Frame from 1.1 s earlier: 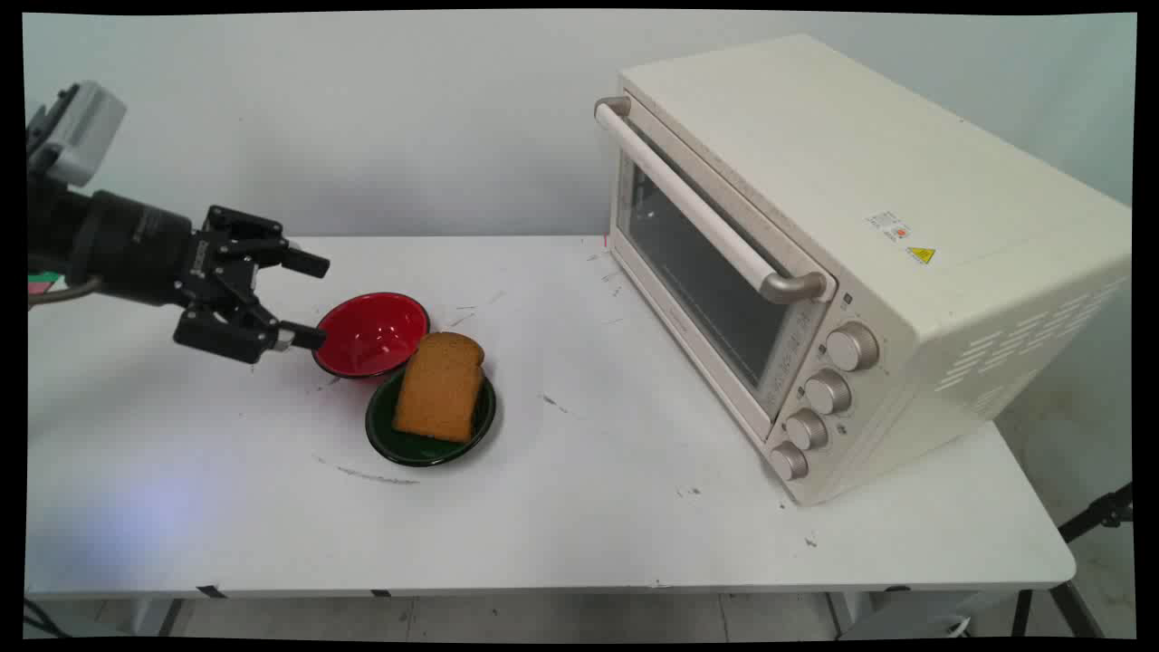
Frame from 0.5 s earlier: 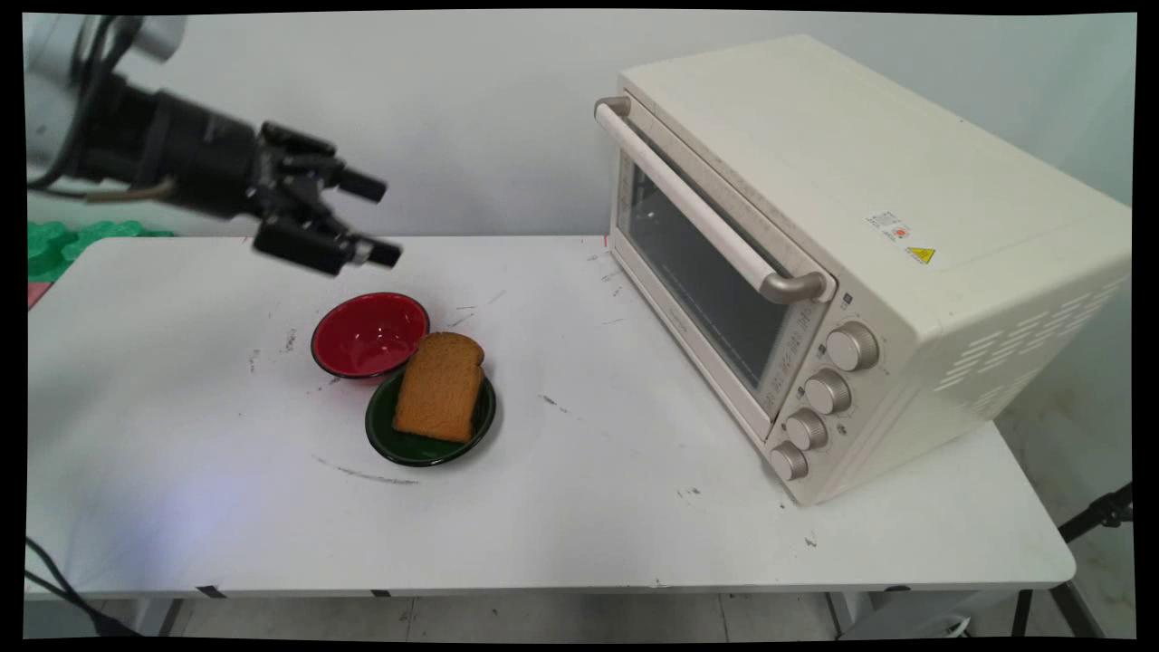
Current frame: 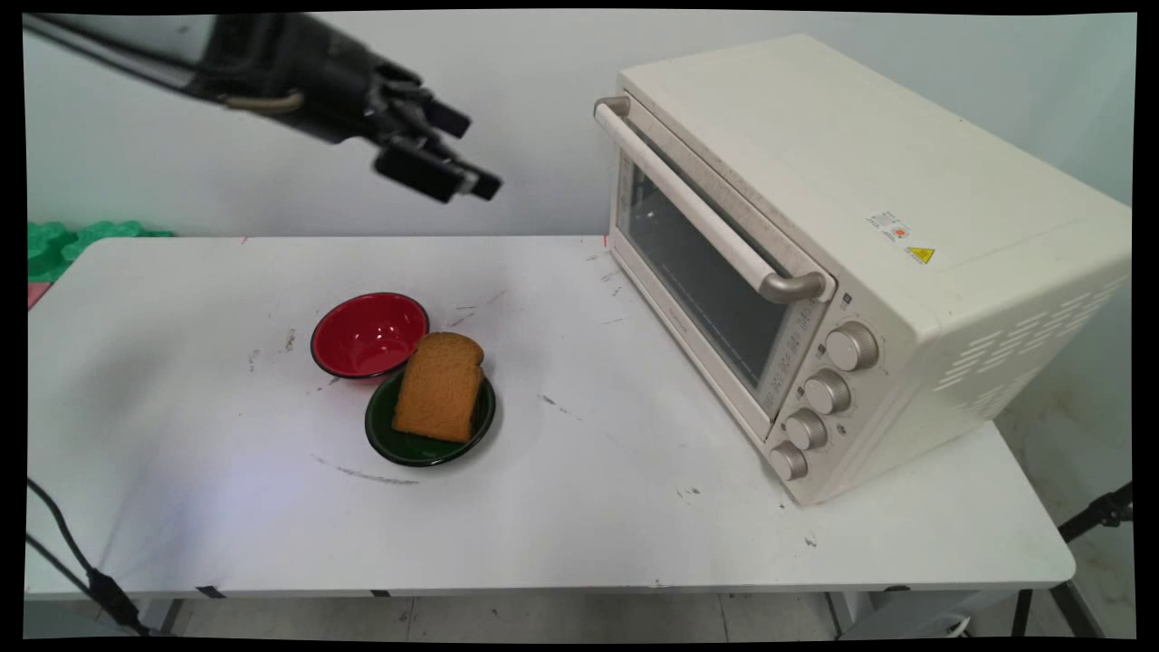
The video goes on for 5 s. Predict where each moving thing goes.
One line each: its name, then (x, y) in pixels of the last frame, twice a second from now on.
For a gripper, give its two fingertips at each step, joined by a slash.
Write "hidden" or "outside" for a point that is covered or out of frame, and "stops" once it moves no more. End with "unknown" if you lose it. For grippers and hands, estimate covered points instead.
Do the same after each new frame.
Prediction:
toaster oven glass door with handle: (703, 257) (703, 257) (703, 257) (703, 257) (703, 257) (703, 257) (702, 258) (698, 261) (685, 267) (670, 275) (655, 285)
black robot gripper: (465, 127)/(496, 188) (542, 110)/(579, 169) (605, 103)/(642, 156) (648, 105)/(684, 155) (661, 115)/(695, 159) (656, 129)/(687, 157) (650, 147)/(682, 168) (642, 162)/(671, 179) (617, 177)/(642, 189) (588, 204)/(613, 209) (561, 233)/(589, 229)

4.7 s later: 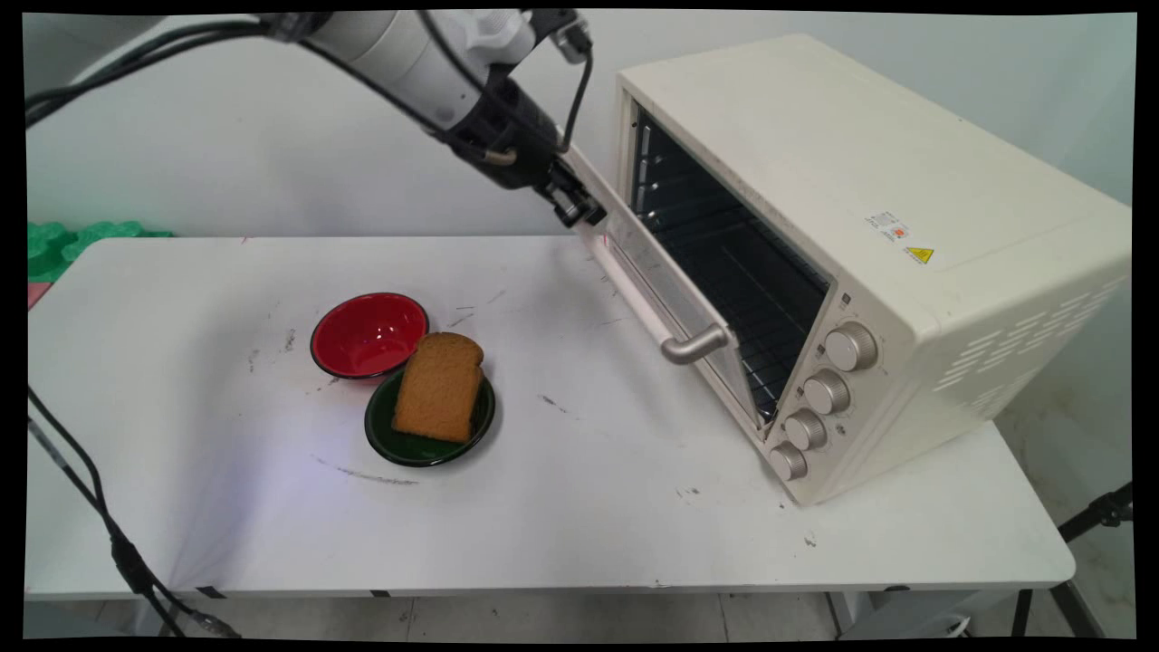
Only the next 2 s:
toaster oven glass door with handle: (663, 279) (648, 290) (636, 299) (622, 311) (610, 324)
black robot gripper: (574, 217)/(599, 219) (549, 246)/(580, 238) (529, 272)/(565, 255) (506, 297)/(544, 277) (485, 324)/(529, 302)

